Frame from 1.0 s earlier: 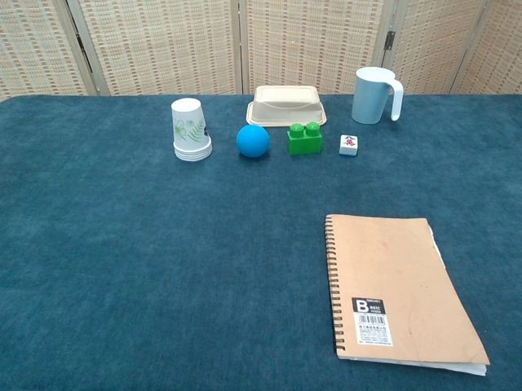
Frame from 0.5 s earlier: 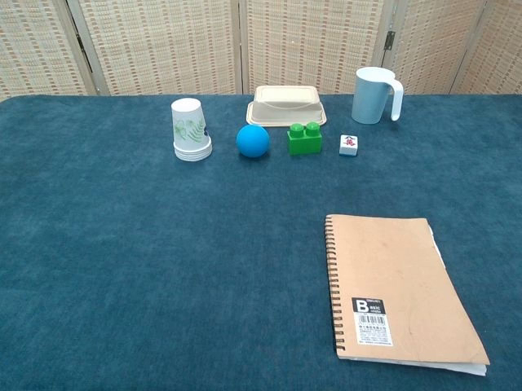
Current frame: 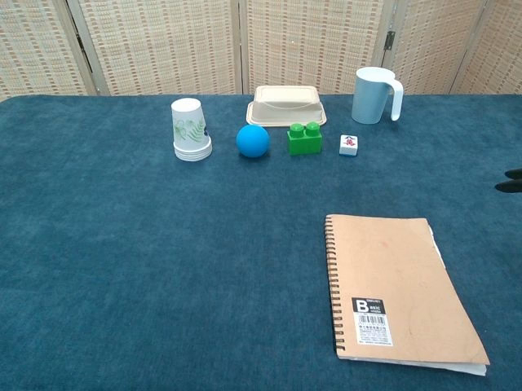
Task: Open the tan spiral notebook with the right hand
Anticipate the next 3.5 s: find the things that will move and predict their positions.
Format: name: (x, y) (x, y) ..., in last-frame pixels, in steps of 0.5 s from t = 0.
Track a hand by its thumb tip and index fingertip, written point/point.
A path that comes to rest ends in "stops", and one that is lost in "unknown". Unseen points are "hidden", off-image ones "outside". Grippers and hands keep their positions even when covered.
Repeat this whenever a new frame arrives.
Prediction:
tan spiral notebook: (397, 293) (397, 293) (397, 293) (396, 293) (387, 291) (359, 287) (317, 282) (302, 283)
black and silver robot hand: (520, 273)/(496, 187) (515, 291)/(463, 207) (478, 281)/(433, 202) (451, 282)/(409, 208) (439, 275)/(399, 200) (390, 257)/(351, 183) (290, 221)/(251, 152) (297, 190)/(259, 119)

